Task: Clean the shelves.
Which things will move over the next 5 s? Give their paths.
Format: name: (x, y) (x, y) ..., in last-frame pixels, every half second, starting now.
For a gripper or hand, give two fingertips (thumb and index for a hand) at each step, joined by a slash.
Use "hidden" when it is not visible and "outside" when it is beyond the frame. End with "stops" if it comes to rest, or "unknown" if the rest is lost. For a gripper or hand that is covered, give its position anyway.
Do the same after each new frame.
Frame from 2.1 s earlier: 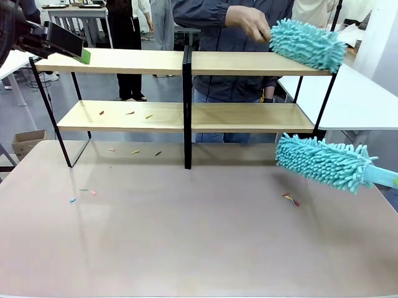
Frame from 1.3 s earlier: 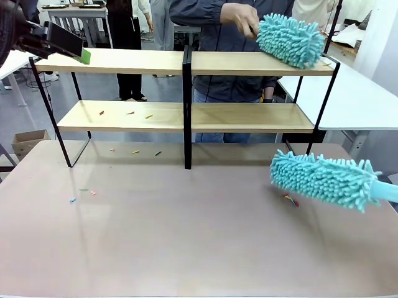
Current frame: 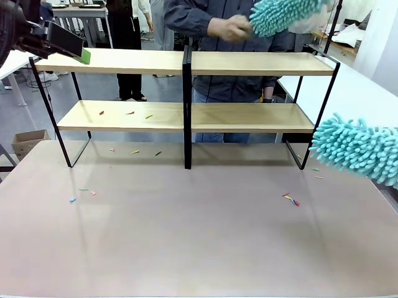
turquoise duster with turquoise handle: (361, 151) (358, 98) hidden hidden (394, 4) (391, 6) (351, 53) (317, 88) (283, 124) (250, 154) (223, 161)
turquoise chenille duster: (283, 14) (221, 127) (182, 139) hidden (180, 130) (175, 114) (174, 121) (148, 125) (122, 130) (97, 133) (88, 133)
hand on the left: (250, 27)/(246, 35) (208, 106)/(204, 112) (181, 134)/(178, 140) (181, 136)/(178, 142) (179, 107)/(176, 112) (174, 87)/(170, 91) (173, 94)/(168, 97) (155, 97)/(149, 99) (137, 99)/(131, 101) (123, 101)/(116, 103) (123, 102)/(115, 103)
hand on the right: (264, 117)/(267, 123) (264, 118)/(267, 124) (256, 137)/(259, 141) (254, 140)/(260, 143) (253, 134)/(256, 138) (258, 123)/(261, 129) (261, 116)/(264, 122) (260, 116)/(263, 122) stops
robot's right gripper: outside outside outside outside outside outside outside outside outside (315, 169)/(314, 171) (290, 177)/(288, 180)

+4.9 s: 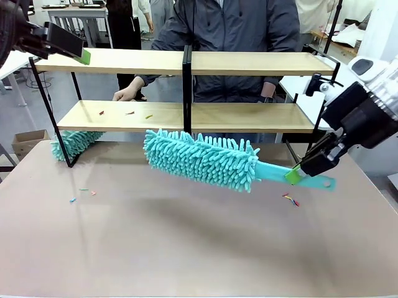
turquoise duster with turquoise handle: (227, 163) (206, 155) (220, 148) (241, 140) (207, 143) (179, 141) (173, 121) (169, 116) (165, 112) (158, 118) (138, 114)
turquoise chenille duster: (84, 133) (102, 129) hidden hidden hidden hidden hidden hidden (183, 135) (195, 133) (196, 133)
hand on the left: (121, 101)/(113, 103) (133, 103)/(124, 104) outside outside outside outside outside outside outside outside outside
hand on the right: (257, 115)/(261, 122) (256, 115)/(260, 122) (254, 117)/(257, 123) (252, 118)/(255, 124) outside outside (251, 137)/(254, 140) outside outside outside outside
robot's right gripper: (290, 177)/(288, 179) (259, 173)/(257, 175) (272, 162)/(270, 163) (299, 159)/(298, 160) (269, 158)/(266, 158) (222, 164)/(219, 165) (213, 142)/(209, 143) (207, 142)/(203, 143) (190, 131)/(186, 132) (180, 135)/(175, 135) (165, 134)/(161, 134)

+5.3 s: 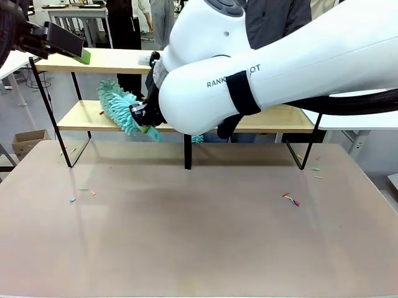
turquoise duster with turquoise handle: (126, 112) (116, 120) (113, 146) (153, 148) (186, 157) (215, 167) (267, 147) hidden hidden hidden hidden
small pinkish-red scrap: (101, 113) hidden hidden hidden (94, 182) stops
robot's right gripper: (151, 128)/(146, 129) (141, 128)/(137, 129) (143, 145)/(139, 146) (221, 149)/(218, 149) (236, 160)/(233, 159) (266, 175)/(264, 175) (390, 149)/(391, 147) outside outside outside outside

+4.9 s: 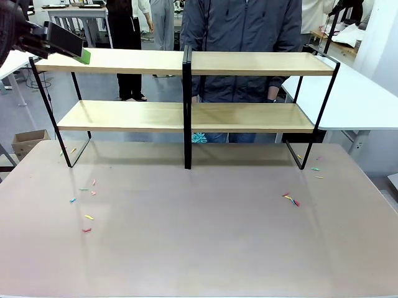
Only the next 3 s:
turquoise duster with turquoise handle: hidden (336, 102) (298, 197) (282, 180) (281, 211) (284, 232) (284, 231)
robot's left gripper: (86, 59)/(48, 52) (123, 111)/(102, 114) (58, 139)/(73, 161) (61, 162)/(73, 189) (55, 152)/(69, 180) stops
robot's right gripper: outside outside outside (348, 193)/(349, 195) (353, 211)/(354, 213) (382, 198)/(383, 203) outside

